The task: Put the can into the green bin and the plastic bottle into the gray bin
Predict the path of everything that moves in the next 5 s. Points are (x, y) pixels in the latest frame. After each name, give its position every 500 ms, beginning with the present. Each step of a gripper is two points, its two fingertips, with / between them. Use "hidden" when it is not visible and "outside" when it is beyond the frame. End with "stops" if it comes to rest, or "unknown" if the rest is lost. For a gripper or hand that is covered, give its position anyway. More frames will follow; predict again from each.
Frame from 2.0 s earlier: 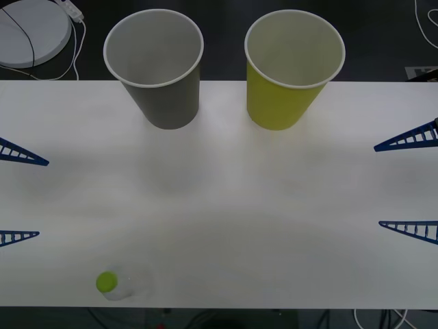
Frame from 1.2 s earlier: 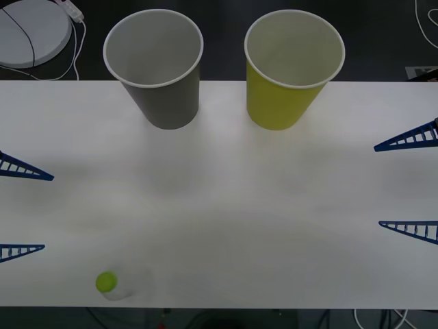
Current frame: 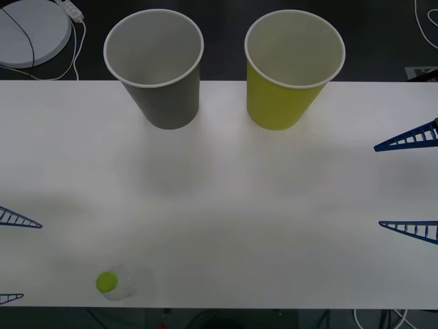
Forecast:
clear plastic bottle with green cap: (121, 281) (121, 281) (121, 281) (121, 281) (121, 281) (121, 281) (122, 280) (123, 272) (122, 264) (114, 252) (104, 237)
robot's left gripper: (22, 293)/(41, 230) (41, 313)/(56, 249) (73, 317)/(83, 255) (100, 310)/(105, 251) (124, 308)/(126, 250) (140, 309)/(141, 251) (141, 298)/(142, 261) (143, 281)/(143, 273) (141, 271)/(141, 262) (132, 256)/(132, 248) (128, 238)/(127, 230)

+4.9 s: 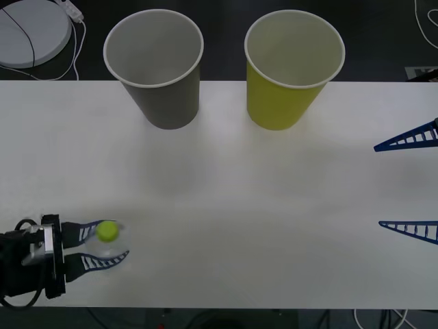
clear plastic bottle with green cap: (108, 243) (93, 220) (68, 199) (51, 182) (42, 165) (28, 147) (18, 124) (19, 103) (24, 83) (29, 63) (45, 37)
robot's left gripper: (128, 244)/(127, 236) (117, 217)/(115, 210) (90, 188)/(86, 182) (72, 170)/(68, 165) (64, 151)/(59, 145) (51, 137)/(47, 131) (40, 116)/(36, 111) (43, 94)/(39, 89) (44, 74)/(40, 69) (54, 57)/(50, 52) (67, 31)/(64, 26)

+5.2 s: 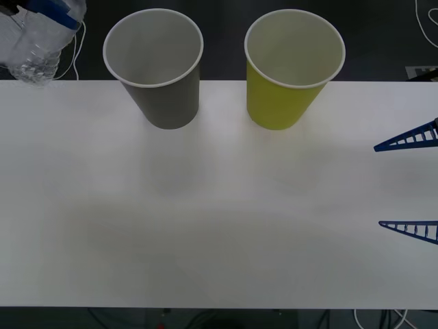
clear plastic bottle with green cap: (51, 27) (78, 13) (104, 6) (123, 2) (135, 1) (144, 2) (164, 48) (160, 56) (152, 58) (144, 60) (163, 59)
robot's left gripper: (77, 22)/(73, 17) (103, 1)/outside outside outside outside outside (176, 7)/outside (180, 10)/outside (177, 8)/outside (166, 16)/outside (138, 38)/outside

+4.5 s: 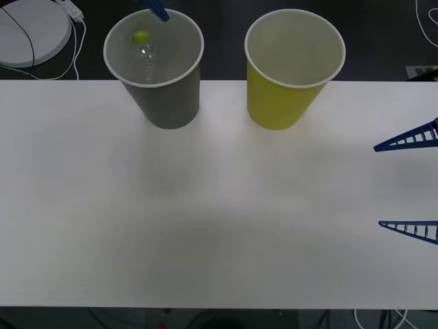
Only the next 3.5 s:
clear plastic bottle with green cap: (144, 60) (164, 59) (170, 60) (156, 65) (150, 67) stops
robot's left gripper: (165, 18)/outside (137, 40)/(117, 1) (110, 72)/(93, 32) (83, 110)/(72, 67) (70, 143)/(66, 95) (64, 176)/(66, 122) (55, 205)/(61, 144) (52, 220)/(60, 156)

